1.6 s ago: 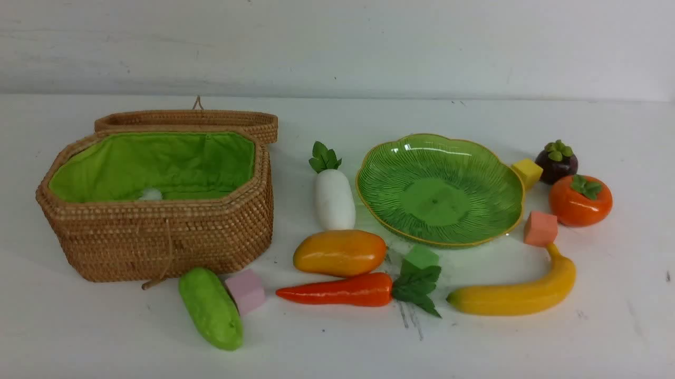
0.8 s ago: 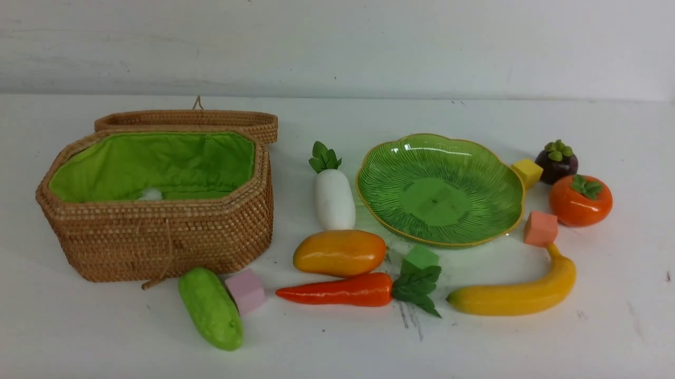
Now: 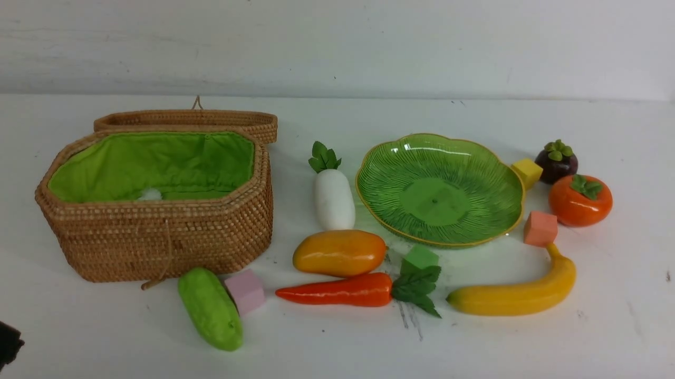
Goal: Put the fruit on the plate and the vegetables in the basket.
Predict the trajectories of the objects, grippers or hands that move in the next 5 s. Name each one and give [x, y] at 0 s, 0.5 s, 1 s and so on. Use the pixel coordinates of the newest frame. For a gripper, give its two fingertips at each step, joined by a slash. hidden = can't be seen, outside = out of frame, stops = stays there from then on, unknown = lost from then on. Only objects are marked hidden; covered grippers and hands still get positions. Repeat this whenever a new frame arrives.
green cucumber: [210, 308] [210, 308] [210, 308] [210, 308] [210, 308] [209, 310] [200, 319] [256, 284] [410, 196] [392, 165] [207, 128]
robot's left gripper: [2, 346]/[7, 336] [86, 300]/[86, 300] [115, 333]/[115, 333] [179, 344]/[179, 344] [179, 330]/[227, 320] [198, 339]/[243, 330] [191, 346]/[230, 340] [184, 361]/[231, 362] [409, 202]/[446, 221] [412, 193]/[447, 213] [175, 146]/[201, 174]

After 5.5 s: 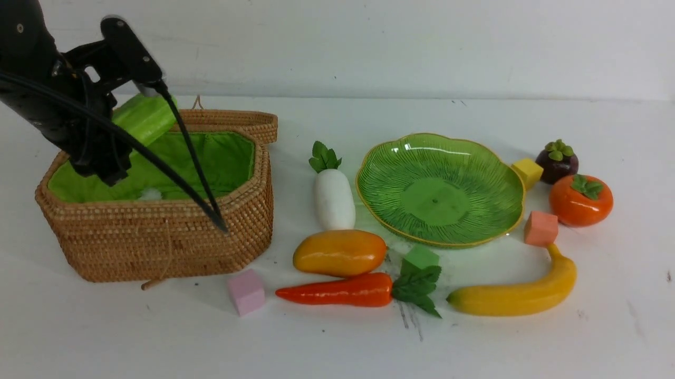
green cucumber: [134, 128] [142, 197] hidden hidden hidden hidden hidden hidden [142, 197] stops
orange carrot with leaves: [361, 290] [361, 290] [361, 290] [361, 290] [361, 290] [366, 311] [397, 281] [318, 219] [239, 157] [192, 134] [176, 143]
robot's left gripper: [101, 136]/[123, 167] [118, 102]/[156, 130] [324, 296]/[327, 302] [339, 290]/[344, 329] [339, 278]/[339, 317] [336, 307]/[337, 329] [352, 290]/[358, 315] [237, 172]/[247, 197] [168, 145]/[180, 168] [158, 129]/[165, 154] [148, 130]/[152, 153]

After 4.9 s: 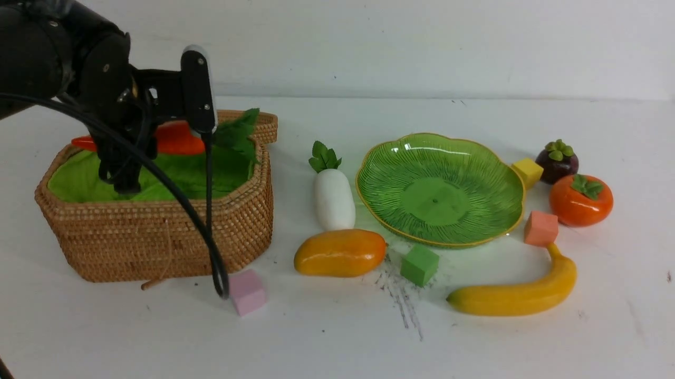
orange carrot with leaves: [172, 138] [191, 165] hidden hidden hidden hidden hidden hidden hidden hidden hidden
orange mango: [340, 253] [340, 253] [340, 253] [340, 253] [340, 253] [337, 260] [334, 270] [346, 250] [446, 165] [446, 189] [449, 174]
robot's left gripper: [140, 132]/[142, 155] [145, 122]/[159, 159] [227, 151]/[245, 178] [354, 236]/[359, 246] [344, 228]/[357, 273] [339, 245]/[350, 285] [337, 261]/[351, 304] [342, 228]/[361, 266] [446, 152]/[481, 176] [441, 155]/[483, 183] [447, 176]/[450, 177]

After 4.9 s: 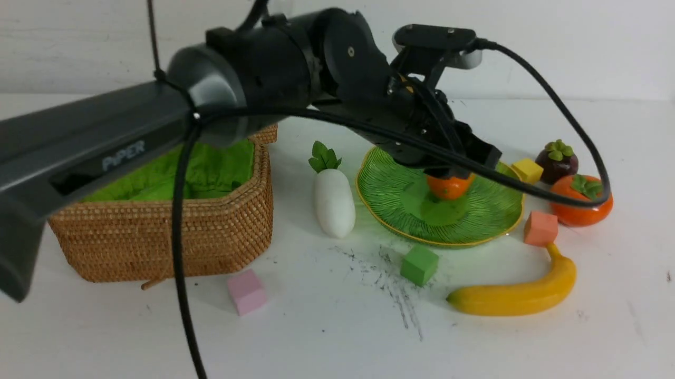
white radish with leaves: [332, 193] [332, 193] [332, 193] [332, 193] [331, 193] [329, 193] [328, 191] [346, 134] [287, 105] [151, 140] [160, 178]
robot's left gripper: [456, 165]/[473, 170] [384, 186]/[384, 186] [327, 193]/[357, 198] [314, 188]/[352, 197] [313, 196]/[351, 205] [310, 203]/[348, 213] [306, 204]/[342, 214] [320, 143]/[361, 150] [287, 69]/[326, 99] [112, 118]/[128, 159] [123, 126]/[145, 172]

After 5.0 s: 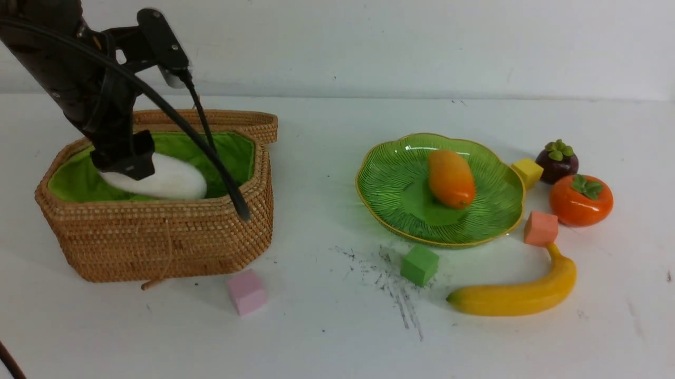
yellow banana: [520, 293] [520, 293] [520, 293] [520, 293] [521, 295] [535, 311] [520, 238] [483, 196] [460, 209] [455, 212] [455, 212]
robot's left gripper: [123, 126]/[145, 172] [199, 94]/[202, 95] [95, 301]/[95, 301] outside outside outside outside [126, 299]/[126, 299] [127, 300]/[127, 300] [129, 299]/[129, 299] [133, 325]/[133, 325]
robot's right gripper: outside outside [618, 266]/[643, 257] [565, 270]/[601, 281] [532, 262]/[571, 278] [541, 288]/[567, 298] [541, 173]/[566, 183] [492, 172]/[513, 181] [488, 170]/[526, 181] [640, 157]/[674, 164] [587, 182]/[626, 206]

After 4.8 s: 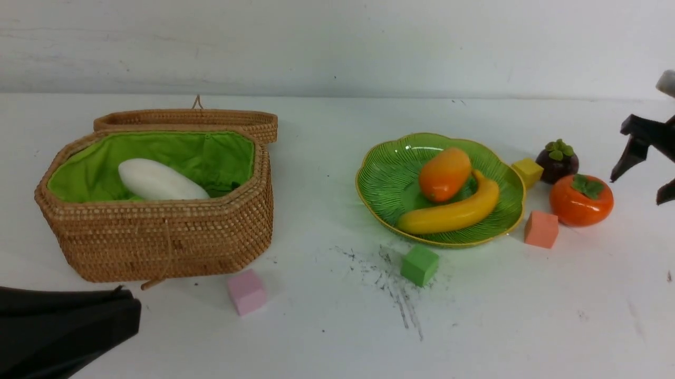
orange persimmon: [580, 200] [574, 202] [568, 204] [573, 211] [570, 222] [566, 237] [568, 246] [572, 255] [573, 261] [560, 252] [557, 249]
salmon foam cube: [541, 228] [541, 231] [541, 234] [541, 237] [530, 242] [519, 251] [517, 253] [516, 254] [514, 255] [507, 253] [504, 253]
robot's left gripper: [131, 310]/[131, 310] [139, 344]/[140, 344] [143, 353]/[144, 354] [143, 365]/[145, 367] [143, 370]/[145, 372] [138, 369]/[140, 372] [138, 370]/[140, 374] outside outside stops
robot's right gripper: [612, 177]/[654, 198] [570, 180]/[602, 206] [564, 194]/[584, 211] [568, 189]/[591, 208] [589, 183]/[626, 207] [558, 218]/[596, 241] [568, 195]/[607, 217] [581, 235]/[629, 255] [565, 243]/[609, 267] [548, 244]/[587, 272] [546, 243]/[581, 266]

